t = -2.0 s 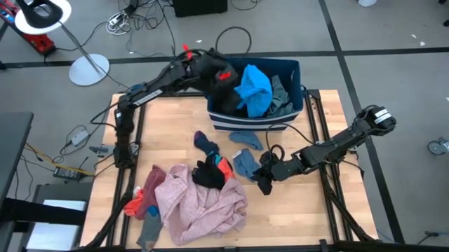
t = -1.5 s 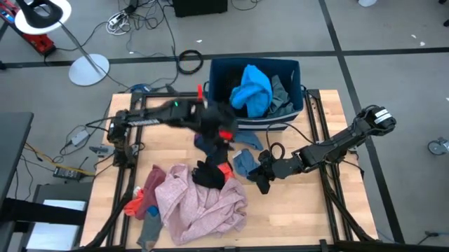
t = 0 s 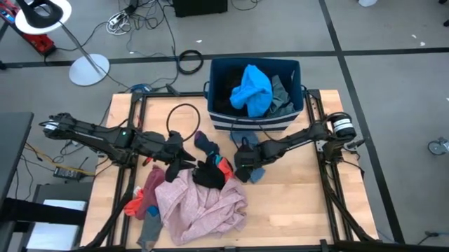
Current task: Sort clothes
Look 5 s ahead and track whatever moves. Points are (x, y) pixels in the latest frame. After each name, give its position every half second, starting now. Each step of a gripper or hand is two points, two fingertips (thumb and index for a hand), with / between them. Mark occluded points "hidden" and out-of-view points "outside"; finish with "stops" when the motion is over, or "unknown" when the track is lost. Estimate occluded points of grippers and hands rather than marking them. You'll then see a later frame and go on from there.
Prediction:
blue sock with white tag: (251, 168) (252, 167) (256, 144) (262, 99) (277, 85) (280, 84) (278, 92) stops
robot's left gripper: (196, 160)/(196, 166) (195, 162)/(195, 168) (193, 163)/(192, 170) (196, 162)/(195, 169) (197, 156)/(196, 163) (197, 143)/(198, 150) stops
robot's right gripper: (244, 168)/(248, 163) (248, 165)/(248, 165) (257, 145)/(257, 145) (266, 91)/(266, 91) (283, 75)/(283, 74) (281, 76)/(285, 73) (282, 87)/(289, 83) (272, 134)/(278, 128) (258, 155)/(266, 148) (253, 149)/(262, 142) (250, 151)/(251, 150)

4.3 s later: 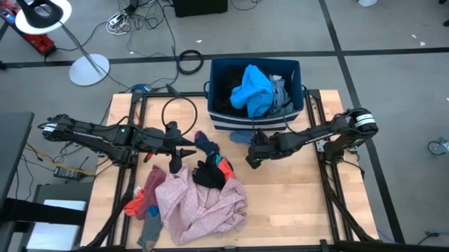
plain blue sock: (247, 139) (242, 139) (249, 146) (242, 116) (236, 85) (232, 81) (231, 92) stops
robot's left gripper: (195, 144)/(196, 151) (195, 146)/(196, 153) (195, 143)/(196, 150) (195, 139)/(196, 146) (196, 141)/(196, 148) (195, 143)/(196, 150) (195, 142)/(195, 149) (197, 140)/(197, 147) (198, 145)/(198, 152) (196, 169)/(195, 176) (199, 181)/(199, 188)
robot's right gripper: (254, 153)/(263, 145) (249, 150)/(253, 147) (252, 149)/(252, 149) (243, 109)/(244, 109) (244, 71)/(246, 70) (236, 74)/(242, 70) (227, 110)/(232, 103) (226, 150)/(229, 142) (237, 171)/(241, 164) (249, 182)/(254, 176) (264, 177)/(269, 171)

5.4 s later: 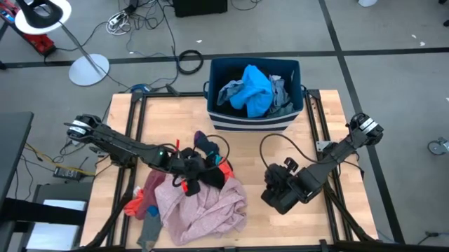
plain blue sock: (230, 92) (230, 92) (230, 92) hidden hidden hidden (228, 95) (227, 102) (227, 105) stops
black garment: (209, 174) (213, 172) (226, 157) (223, 108) (230, 90) (242, 91) (254, 93) (252, 101) (252, 104) (255, 105) (256, 106)
navy and orange sock: (222, 167) (225, 166) (241, 169) stops
robot's left gripper: (202, 173)/(203, 177) (213, 173)/(213, 173) (223, 141)/(223, 141) (221, 71)/(221, 71) (243, 41)/(243, 41) (255, 28)/(255, 28) (261, 80)/(261, 80) (257, 101)/(257, 101) (255, 108)/(255, 109) (260, 108)/(263, 110) (250, 92)/(253, 95)
robot's right gripper: (266, 181)/(270, 175) (270, 180)/(274, 175) (273, 180)/(275, 176) (266, 178)/(267, 175) (264, 172)/(266, 170) (263, 169)/(264, 166) stops

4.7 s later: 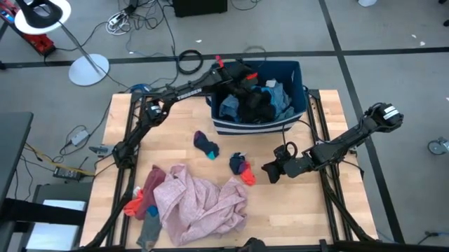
pink shirt: (201, 205) (201, 205) (201, 205) (201, 205) (201, 205) (201, 205) (201, 206) (202, 206) (202, 207) (223, 186) (238, 144)
robot's left gripper: (259, 105)/(262, 107) (239, 95)/(243, 99) (221, 104)/(224, 110) (197, 121)/(201, 126) (206, 155)/(208, 162) (207, 182)/(209, 189) (201, 189)/(203, 195) (199, 193)/(199, 194) (209, 187)/(209, 187) (229, 157)/(229, 157) (244, 109)/(244, 109)
robot's right gripper: (262, 168)/(264, 167) (261, 169)/(263, 167) (260, 171)/(262, 169) (260, 171)/(261, 169) (260, 173)/(261, 170) (261, 177)/(262, 175) stops

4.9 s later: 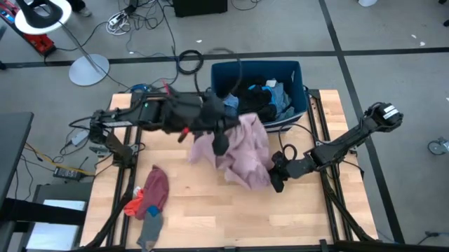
pink shirt: (237, 150) (241, 119) (225, 93) (229, 95) (235, 108) (234, 110) (235, 109) (236, 107) (237, 105) stops
hand on the left: outside outside outside outside (213, 6)/(210, 11) (214, 1)/(211, 6) outside outside (312, 1)/(307, 2) outside (387, 4)/(382, 7)
hand on the right: outside outside outside outside outside outside (342, 8)/(345, 14) outside outside (380, 36)/(375, 46) (412, 59)/(409, 67)
robot's left gripper: (242, 120)/(242, 120) (240, 58)/(240, 58) outside (258, 52)/(258, 52) (248, 101)/(248, 101) (249, 104)/(249, 105) (251, 103)/(254, 107) (249, 89)/(252, 93) (236, 94)/(237, 99) (216, 106)/(216, 106) (206, 127)/(206, 127)
robot's right gripper: (261, 179)/(262, 177) (264, 179)/(265, 176) (263, 175)/(264, 172) (262, 170)/(263, 168) (262, 170)/(263, 168) (262, 170)/(263, 168) (262, 171)/(263, 169) (262, 171)/(263, 169) stops

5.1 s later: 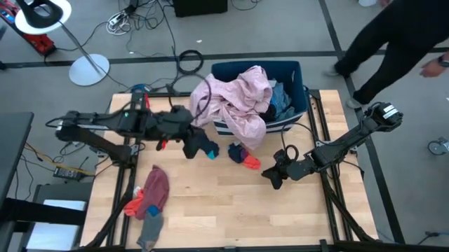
pink shirt: (234, 103) (234, 103) (234, 103) (236, 102) (241, 101) (247, 100) (249, 101) (247, 107) stops
hand on the right: (422, 67)/(420, 74) (401, 46)/(398, 56) (408, 33)/(402, 43) (399, 10)/(389, 29) (368, 12)/(363, 26) (347, 23)/(348, 31) (346, 22)/(347, 29) (349, 8)/(350, 15) (375, 12)/(374, 19) (388, 18)/(386, 27) (366, 15)/(365, 23)
robot's left gripper: (205, 130)/(205, 130) (203, 136)/(203, 136) (197, 120)/(197, 120) (206, 105)/(206, 105) (217, 81)/(217, 81) (242, 82)/(242, 82) (263, 80)/(263, 80) (249, 107)/(249, 107) (246, 110)/(246, 110) (247, 97)/(247, 97) (246, 102)/(246, 102)
robot's right gripper: (262, 175)/(263, 173) (261, 175)/(263, 173) (259, 168)/(261, 167) (258, 163)/(260, 162) stops

